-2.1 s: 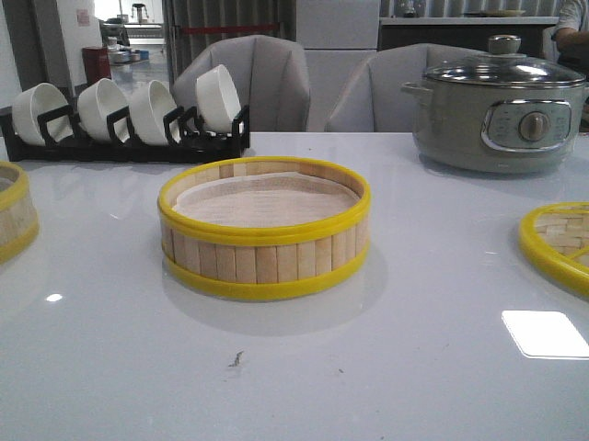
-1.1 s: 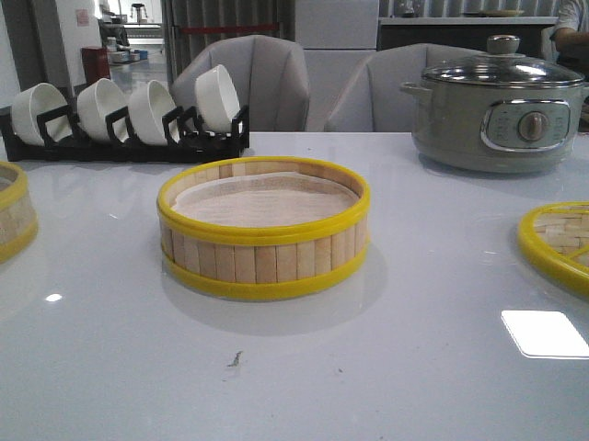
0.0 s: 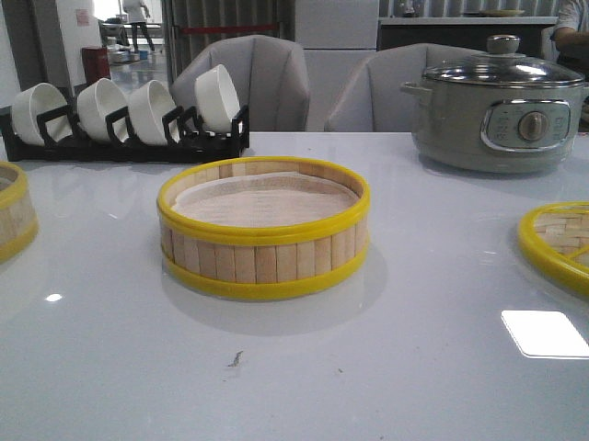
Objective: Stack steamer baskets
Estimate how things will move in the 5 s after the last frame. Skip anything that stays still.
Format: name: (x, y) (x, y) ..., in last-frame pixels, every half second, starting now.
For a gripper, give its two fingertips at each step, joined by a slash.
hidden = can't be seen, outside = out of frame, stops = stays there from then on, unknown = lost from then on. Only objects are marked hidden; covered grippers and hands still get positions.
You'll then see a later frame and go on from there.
bamboo steamer basket with yellow rims: (13, 211) (13, 211) (13, 211) (13, 211) (13, 211) (25, 177) (149, 119) (240, 150) (259, 168) stops
left gripper: outside outside (0, 124)/(11, 135) (0, 172)/(29, 186) (11, 227)/(40, 237) (50, 168)/(73, 177) (217, 103)/(240, 112) (323, 147)/(345, 157) (345, 169)/(368, 179) (348, 168)/(376, 179) (340, 145)/(389, 164)

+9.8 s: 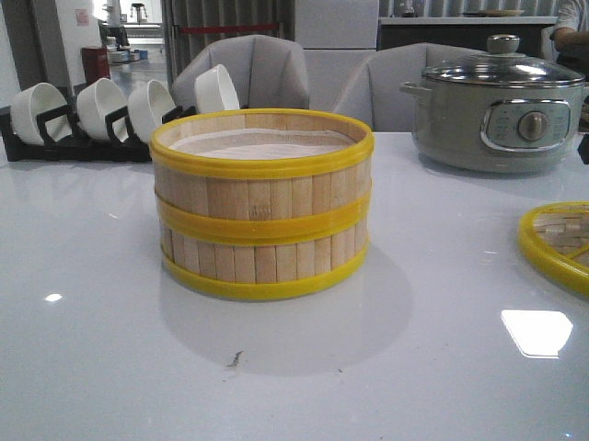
woven steamer lid with yellow rim: (561, 245) (560, 245) (559, 245) (557, 228) (553, 182) (514, 115) (384, 59) (265, 86) (264, 110) (263, 125) (262, 127)
right gripper: outside outside outside outside outside outside (380, 16)/(406, 19) (261, 45)/(288, 47) (257, 70)/(284, 72) (255, 87)/(281, 89) (254, 90)/(281, 92)

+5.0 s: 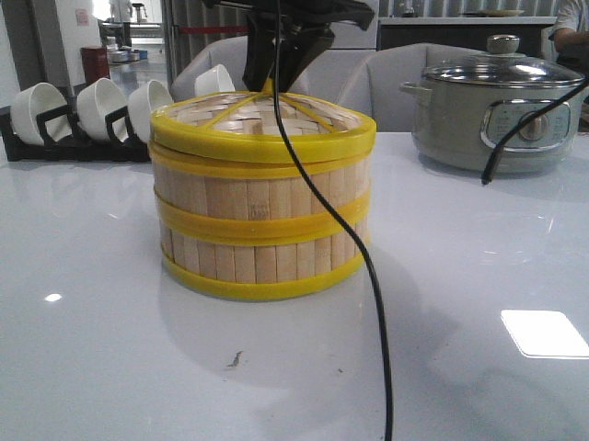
right gripper: (254, 90)/(281, 92) (253, 90)/(280, 92) (252, 90)/(280, 92) (235, 76)/(275, 80) (238, 25)/(279, 28) outside outside outside outside outside outside

